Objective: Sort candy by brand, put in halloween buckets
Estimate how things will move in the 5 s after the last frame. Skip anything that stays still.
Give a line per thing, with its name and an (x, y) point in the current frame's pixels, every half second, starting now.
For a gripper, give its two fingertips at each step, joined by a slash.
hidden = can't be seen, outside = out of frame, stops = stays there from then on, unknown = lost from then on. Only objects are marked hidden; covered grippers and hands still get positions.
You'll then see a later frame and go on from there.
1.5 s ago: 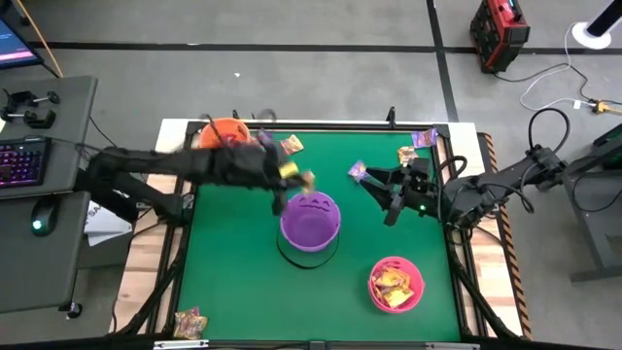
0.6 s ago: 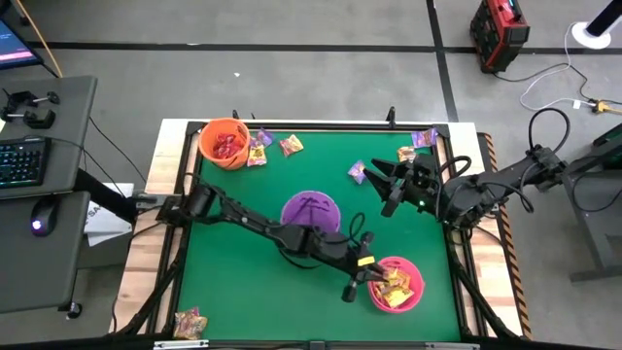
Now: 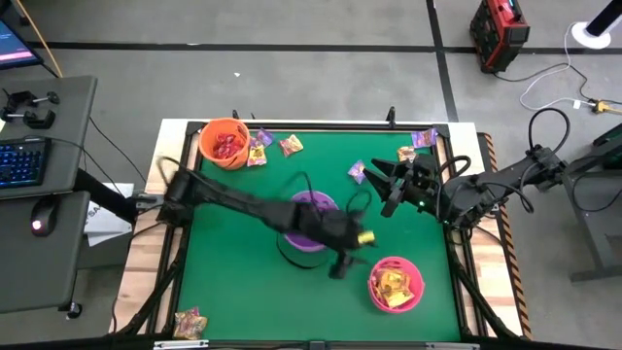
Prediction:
robot's left gripper: (375, 245)/(371, 261) (301, 145)/(306, 157) (268, 147)/(272, 158) (264, 149)/(265, 160) (265, 146)/(266, 157) (260, 150)/(261, 160) (261, 157)/(261, 157) (270, 148)/(270, 148) (267, 153)/(268, 161) (261, 148)/(263, 159) (258, 159)/(259, 165)
robot's right gripper: (365, 169)/(372, 161) (363, 173)/(371, 163) (363, 161)/(372, 153) (355, 156)/(364, 150) (351, 164)/(360, 157) (348, 171)/(357, 164) (349, 173)/(358, 165) stops

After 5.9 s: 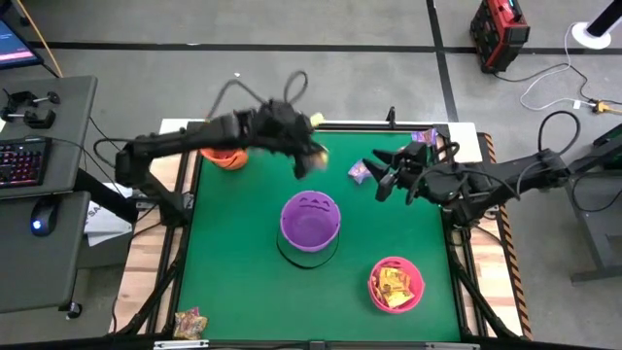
yellow candy packet: (320, 158) (372, 247) (388, 272) stops
purple candy packet: (360, 172) (360, 172) (360, 172) (360, 172) (360, 172) (360, 172) (360, 173) hidden hidden (300, 214) (311, 237)
robot's left gripper: (323, 149)/(323, 149) (377, 241)/(377, 241) (387, 269)/(386, 272) (382, 239)/(378, 253) (300, 195)/(299, 207) (277, 168)/(280, 176) (272, 143)/(276, 152) (266, 128)/(271, 137) (258, 97)/(265, 105) (262, 103)/(267, 110) (269, 112)/(277, 119)
robot's right gripper: (364, 160)/(372, 152) (383, 145)/(391, 137) (388, 142)/(396, 135) (388, 143)/(396, 135) (392, 139)/(401, 132) (372, 154)/(384, 152) (359, 173)/(370, 172) (363, 179)/(365, 178) (326, 173)/(326, 173) (314, 213)/(314, 209) (315, 176)/(317, 159)

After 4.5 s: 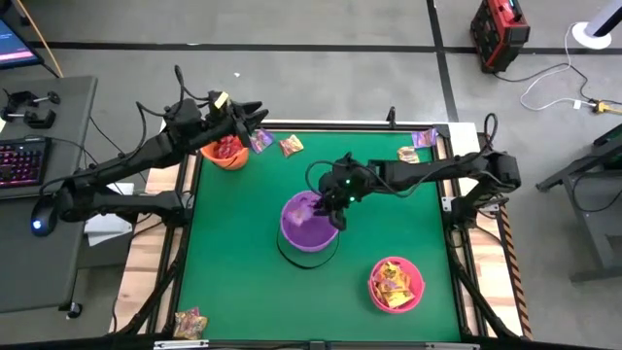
purple candy packet: (300, 214) (311, 237) stops
tan candy packet: (291, 145) (291, 145) (291, 145) (289, 147) (294, 127) (305, 182) (311, 208) (313, 215) (314, 221) stops
tan candy packet: (408, 157) (408, 157) (408, 157) (408, 157) (408, 157) (408, 157) (408, 157) (408, 157) (407, 157) (402, 158) (382, 159)
robot's left gripper: (262, 103)/(267, 110) (269, 112)/(277, 119) (281, 132)/(287, 138) (282, 145)/(288, 151) (290, 131)/(290, 131) (305, 186)/(305, 186) (310, 203)/(310, 207) (292, 191)/(291, 201) (267, 142)/(270, 153) (246, 173)/(247, 184) (236, 204)/(235, 216)
robot's right gripper: (314, 213)/(314, 209) (315, 176)/(317, 159) (327, 154)/(331, 138) (327, 158)/(331, 141) (334, 162)/(338, 145) (363, 160)/(367, 143) (371, 147)/(377, 131) (389, 134)/(401, 124) (396, 148)/(411, 146) (400, 156)/(412, 156) (383, 153)/(383, 153)

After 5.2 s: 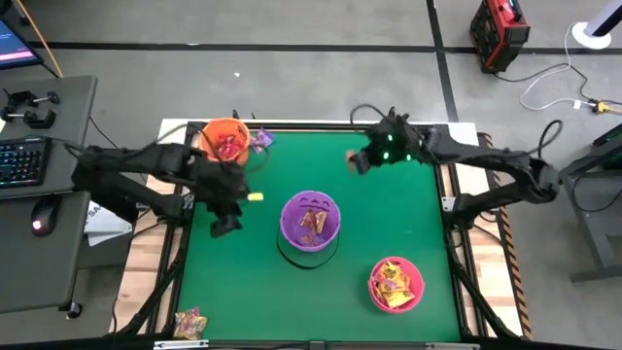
tan candy packet: (352, 159) (320, 207) (306, 227) stops
tan candy packet: (193, 327) (193, 327) (193, 327) (192, 327) (191, 327) hidden (275, 249) (308, 222) stops
robot's left gripper: (241, 215)/(241, 228) (244, 251)/(246, 263) (216, 261)/(220, 274) (190, 295)/(192, 309) (191, 315)/(193, 329) (206, 321)/(206, 322) (279, 227)/(279, 227) (310, 216)/(312, 219) (288, 140)/(296, 149) (265, 121)/(274, 127) (263, 134)/(270, 141)
robot's right gripper: (351, 159)/(351, 159) (319, 208)/(319, 207) (309, 216)/(312, 204) (310, 208)/(310, 196) (310, 208)/(310, 198) (312, 204)/(312, 192) (345, 177)/(342, 162) (352, 172)/(354, 158) (351, 138)/(359, 129) (342, 136)/(353, 132) (342, 136)/(352, 132)

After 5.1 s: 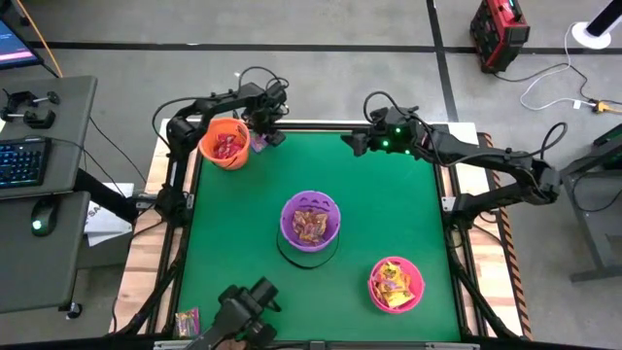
purple candy packet: (259, 141) (274, 139) hidden (324, 231) (320, 232) stops
robot's left gripper: (261, 135)/(269, 142) (276, 137)/(276, 137) (311, 172)/(311, 172) (315, 226)/(316, 229) (300, 216)/(305, 231) (285, 160)/(293, 174) (275, 131)/(286, 143) (271, 124)/(281, 134) (268, 116)/(277, 128) (265, 113)/(273, 124) (265, 113)/(273, 124)
robot's right gripper: (341, 137)/(352, 133) (350, 137)/(358, 128) (366, 150)/(371, 138) (363, 158)/(367, 148) (362, 157)/(371, 152) (389, 130)/(404, 132) (402, 137)/(417, 139) (408, 126)/(420, 132) (394, 107)/(406, 111) (411, 139)/(424, 144) (413, 143)/(421, 152)

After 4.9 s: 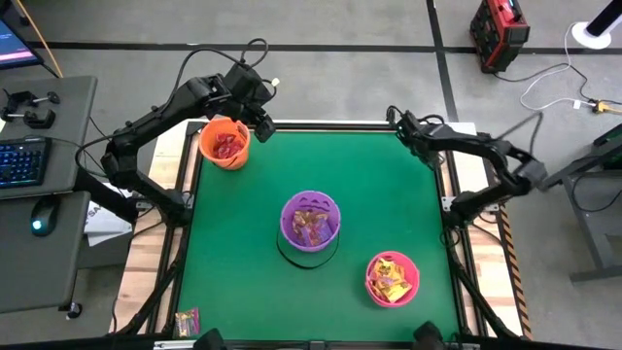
purple candy packet: hidden hidden hidden hidden hidden (376, 195) (377, 193) (363, 186) (341, 175) stops
robot's left gripper: (265, 113)/(273, 124) (265, 113)/(273, 124) (265, 113)/(273, 124) (265, 113)/(273, 124) (264, 114)/(273, 125) (265, 114)/(273, 124) (264, 115)/(273, 124) (257, 101)/(266, 111) (231, 109)/(237, 121) (242, 139)/(247, 150) (271, 179)/(275, 187)
robot's right gripper: (412, 144)/(421, 153) (416, 141)/(423, 150) (415, 152)/(420, 160) (395, 159)/(405, 163) (381, 193)/(392, 192) (379, 191)/(390, 188) (374, 184)/(383, 179) (370, 179)/(371, 179) (330, 163)/(330, 163) (341, 164)/(348, 159) (345, 169)/(353, 162)

